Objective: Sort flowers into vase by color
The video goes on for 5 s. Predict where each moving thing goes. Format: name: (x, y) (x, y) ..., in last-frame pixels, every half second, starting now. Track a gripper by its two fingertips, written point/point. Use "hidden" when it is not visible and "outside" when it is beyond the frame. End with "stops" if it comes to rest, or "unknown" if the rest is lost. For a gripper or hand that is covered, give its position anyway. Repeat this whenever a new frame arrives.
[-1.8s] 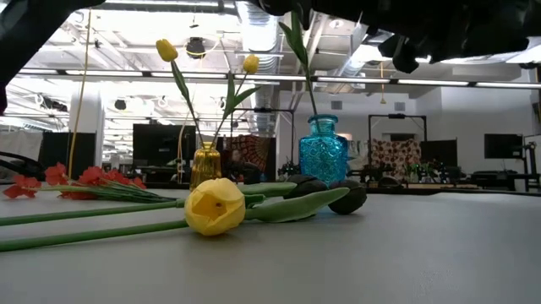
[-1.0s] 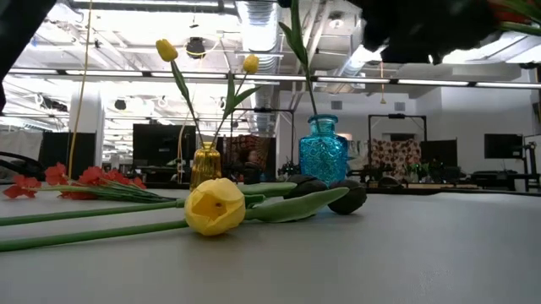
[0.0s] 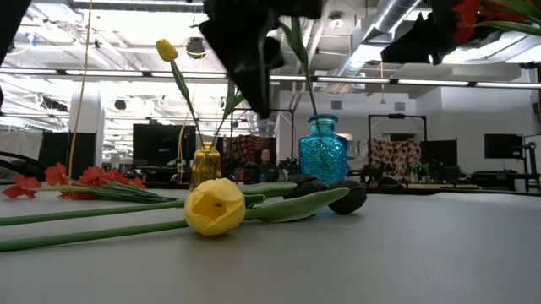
dark purple tulip: (194, 201) (194, 201) (194, 201) (194, 201) (194, 201) (194, 203) (201, 202) (218, 153) (256, 58) (306, 21) (321, 25)
dark purple tulip: (221, 218) (221, 218) (221, 218) (221, 218) (221, 218) (223, 219) (229, 217) (238, 215) stops
robot's left gripper: (263, 117)/(257, 112) (224, 135)/(225, 125) (215, 153)/(216, 137) (189, 164)/(184, 156) (193, 186)/(192, 180) (195, 226)/(193, 223) (186, 213)/(184, 211) (198, 186)/(198, 186) (294, 14)/(294, 13) outside outside

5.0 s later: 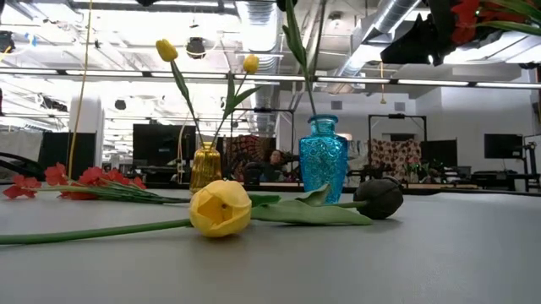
dark purple tulip: (321, 25) (333, 30) (336, 32) (332, 46) (329, 57) (341, 78) stops
robot's left gripper: outside outside outside (342, 25)/(342, 25) (334, 36)/(336, 34) (334, 63)/(343, 58) (346, 52)/(355, 45) (310, 95)/(311, 86) (252, 139)/(233, 141) (252, 142)/(230, 144) (238, 208)/(213, 213)
robot's right gripper: (380, 57)/(383, 62) (380, 58)/(383, 62) (381, 60)/(383, 65) (381, 60)/(383, 65) (381, 60)/(383, 65) (381, 60)/(383, 65) (381, 60)/(383, 65) (382, 63)/(384, 67) (385, 72)/(387, 75) stops

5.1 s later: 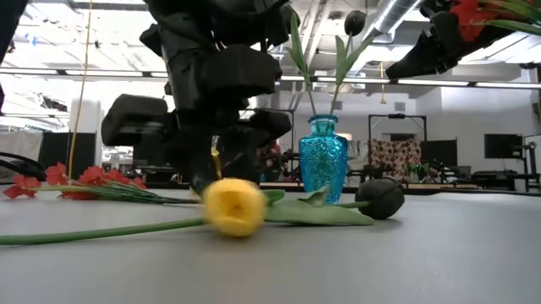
dark purple tulip: (241, 215) (244, 217) (249, 221) stops
yellow tulip: (237, 206) (260, 206) (301, 189) (280, 122) (251, 84) (223, 46) (207, 53) (210, 63) (209, 77) (209, 88) (208, 100)
robot's left gripper: (243, 213)/(219, 219) (261, 214)/(241, 219) (254, 213)/(253, 213) (278, 113)/(278, 113) outside (243, 4)/(243, 4) (217, 24)/(217, 24) (216, 36)/(216, 36) (216, 51)/(216, 51) (214, 65)/(214, 65) (210, 84)/(216, 82)

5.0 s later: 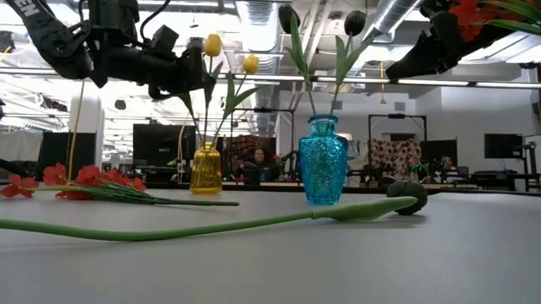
red flower sprig: (101, 190) (101, 190) (101, 190) (101, 190) (101, 190) (101, 190) (101, 190) (102, 190) (107, 190) (135, 187) (178, 139)
robot's left gripper: (210, 84)/(216, 82) (220, 78)/(225, 75) (214, 73)/(219, 70) (190, 73)/(193, 67) (164, 95)/(170, 74) (102, 147)/(128, 135) (115, 177)/(140, 170) (118, 198)/(142, 192) (120, 202)/(128, 200) (133, 198)/(133, 198) (183, 138)/(183, 138)

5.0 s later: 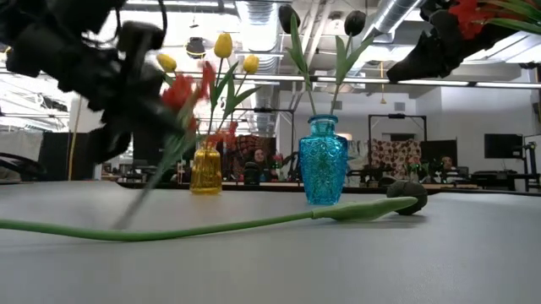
red flower sprig: (178, 139) (235, 60) (266, 17) hidden hidden hidden hidden (511, 7) (514, 10) (517, 12) (519, 12)
red flower sprig: (499, 15) (499, 14) (500, 13) (500, 13) (500, 13) (500, 13) (500, 13) (501, 13) (506, 16) (511, 18) (515, 18)
robot's left gripper: (183, 138)/(183, 138) (215, 45)/(215, 45) outside outside outside outside outside outside outside (477, 21)/outside (423, 9)/outside
robot's right gripper: (387, 76)/(390, 80) (388, 73)/(388, 79) (388, 74)/(389, 79) (388, 74)/(389, 79) (388, 74)/(389, 79) (388, 74)/(389, 79) (388, 74)/(389, 79) (388, 74)/(389, 79) (393, 54)/(393, 61) (401, 49)/(401, 56) (421, 30)/(417, 39)

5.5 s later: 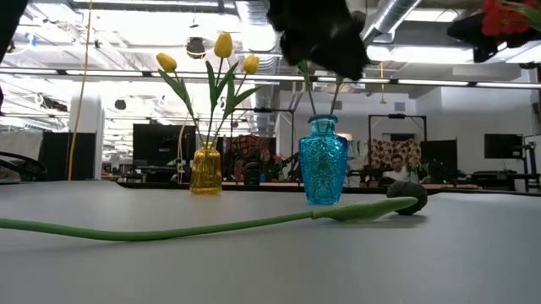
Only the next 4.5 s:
dark purple tulip: (252, 220) (252, 220) (252, 220) (252, 220) (255, 220) (275, 215) (304, 146) (303, 39) (321, 19) (319, 25)
robot's left gripper: (358, 78)/(364, 67) (324, 140)/(334, 136) (344, 190)/(358, 184) (343, 196)/(358, 192) (341, 227)/(358, 226) (346, 227)/(348, 227) (364, 144)/(364, 144) (365, 8)/(365, 8) outside outside
robot's right gripper: (453, 29)/(448, 34) (441, 53)/(441, 53) (441, 72)/(440, 72) (441, 73)/(440, 74) stops

